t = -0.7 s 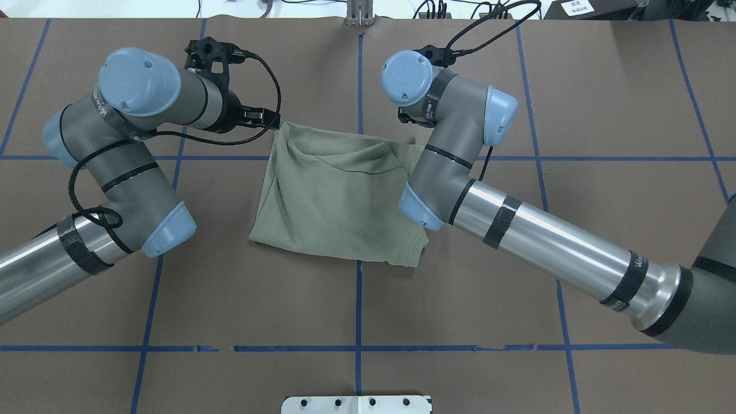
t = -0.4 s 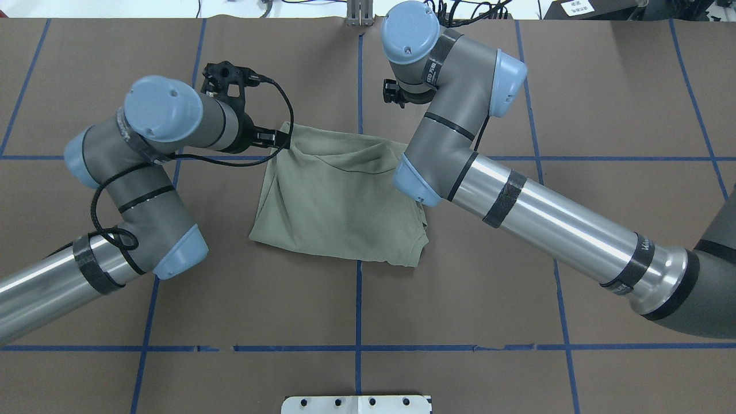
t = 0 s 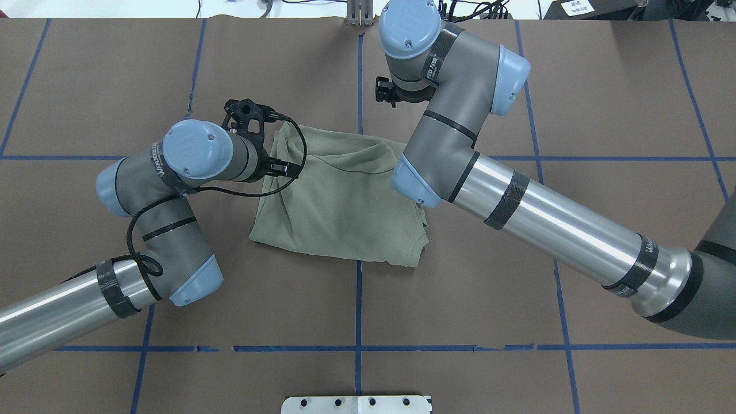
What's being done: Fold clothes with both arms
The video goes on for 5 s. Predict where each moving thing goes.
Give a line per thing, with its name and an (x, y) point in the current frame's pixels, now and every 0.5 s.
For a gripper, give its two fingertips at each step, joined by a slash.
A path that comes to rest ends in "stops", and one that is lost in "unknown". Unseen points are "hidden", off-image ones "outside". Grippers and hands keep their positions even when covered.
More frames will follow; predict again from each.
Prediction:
olive green shirt: (342, 193) (340, 193) (314, 173) (304, 166) stops
robot's left gripper: (251, 163)/(290, 171) (243, 145)/(281, 151) (214, 111)/(252, 116) (212, 99)/(253, 106) (138, 95)/(183, 112) outside outside outside outside outside outside
robot's right gripper: (396, 104)/(439, 105) (396, 104)/(439, 105) (398, 106)/(440, 107) (401, 108)/(445, 108) (481, 102)/(527, 96) (633, 91)/(680, 79) outside outside stops

